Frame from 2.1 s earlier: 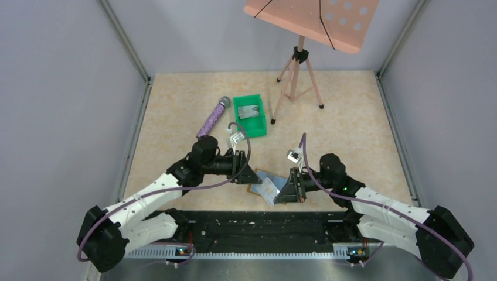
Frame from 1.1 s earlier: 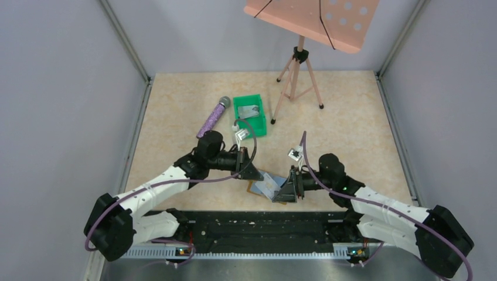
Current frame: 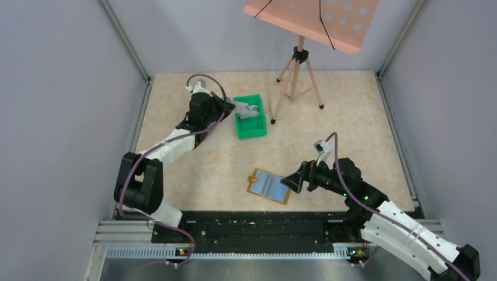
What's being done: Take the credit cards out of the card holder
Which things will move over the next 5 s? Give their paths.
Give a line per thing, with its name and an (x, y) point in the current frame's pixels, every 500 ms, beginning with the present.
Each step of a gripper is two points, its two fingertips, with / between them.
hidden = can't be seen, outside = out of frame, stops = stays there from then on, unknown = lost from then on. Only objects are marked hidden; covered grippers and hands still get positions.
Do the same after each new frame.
robot's left gripper: (233, 105)/(233, 105) (235, 108)/(235, 108) (238, 114)/(238, 114) (242, 113)/(242, 113) (241, 113)/(241, 113) (238, 113)/(238, 113) (237, 109)/(237, 109) (239, 104)/(239, 104) (242, 104)/(242, 104) stops

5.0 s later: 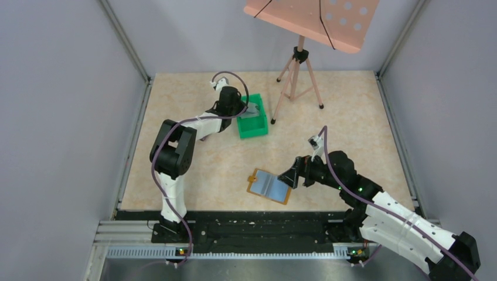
robot's left gripper: (245, 104)/(245, 104) (242, 105)/(244, 104) (238, 105)/(246, 101) (230, 109)/(239, 105) (230, 167)/(239, 164) (241, 179)/(249, 177) (221, 166)/(230, 163) (191, 156)/(203, 153) (186, 161)/(197, 157) (186, 163)/(197, 159) (189, 164)/(199, 159)
robot's right gripper: (279, 176)/(293, 171) (278, 175)/(292, 171) (278, 177)/(292, 173) (281, 175)/(296, 176) (283, 186)/(294, 190) (274, 176)/(285, 176) (267, 179)/(282, 177) (252, 191)/(269, 186) (253, 194)/(270, 189) (250, 194)/(266, 189) (253, 193)/(265, 189)

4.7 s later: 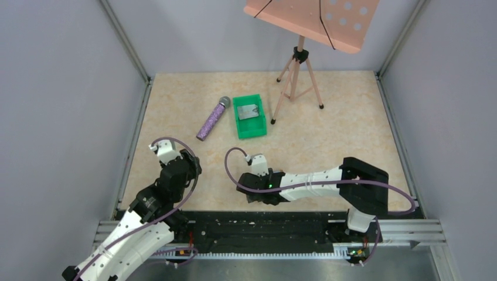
robot's left gripper: (186, 163)/(197, 159) (203, 166)/(213, 163) (235, 181)/(241, 179) (242, 183)/(244, 182) (241, 178)/(245, 177) (250, 178)/(251, 177) (249, 185)/(250, 184) (253, 184)/(254, 184) (259, 188)/(261, 187) stops
robot's right gripper: (252, 193)/(265, 189) (254, 193)/(265, 190) (253, 190)/(263, 189) (253, 192)/(263, 192) (255, 191)/(263, 190) (255, 190)/(263, 190) (254, 189)/(262, 189) (251, 189)/(263, 189) (260, 187)/(271, 186) (268, 185)/(276, 184) (270, 182)/(275, 181)

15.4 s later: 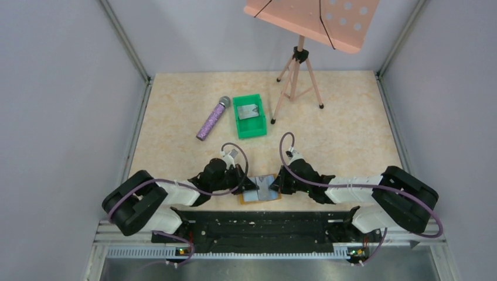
silver credit card: (262, 188) (259, 186) (253, 184) (254, 185) (256, 187) (256, 185) (256, 184) (259, 146) (257, 118) (254, 118) (252, 116)
robot's left gripper: (259, 188)/(259, 188) (257, 188)/(257, 188) (247, 183)/(247, 183) (246, 184)/(246, 184) (252, 188)/(252, 188) (253, 190)/(253, 190) (245, 184)/(254, 186) (204, 155)/(224, 154) (182, 158)/(205, 156) (175, 160)/(199, 157) (175, 160)/(198, 157)
robot's right gripper: (270, 187)/(270, 187) (272, 186)/(272, 186) (275, 186)/(275, 186) (266, 175)/(273, 170) (263, 182)/(266, 176) (262, 185)/(263, 181) (262, 179)/(262, 179) (265, 133)/(265, 133) (262, 116)/(262, 116) (257, 118)/(257, 118) (255, 115)/(255, 115)

